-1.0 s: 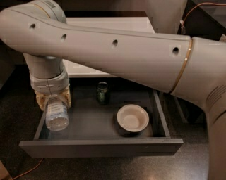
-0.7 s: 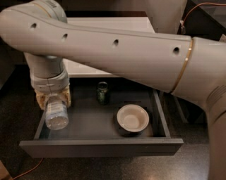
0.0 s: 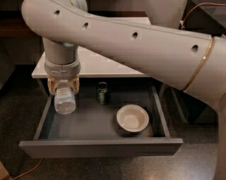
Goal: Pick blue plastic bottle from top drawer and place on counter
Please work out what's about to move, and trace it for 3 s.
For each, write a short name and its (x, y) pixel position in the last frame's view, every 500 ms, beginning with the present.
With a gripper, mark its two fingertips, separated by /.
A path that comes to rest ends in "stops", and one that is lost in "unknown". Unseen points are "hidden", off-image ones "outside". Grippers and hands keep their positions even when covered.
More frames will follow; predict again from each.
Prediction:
clear plastic bottle: (64, 96) (72, 83) (77, 74) (81, 66) (85, 58) (87, 57) (85, 58)
robot gripper: (53, 95)/(76, 94) (61, 81)/(83, 81) (67, 73)/(87, 73) (72, 65)/(91, 67) (77, 59)/(94, 61) (77, 56)/(99, 59) (70, 54)/(105, 59)

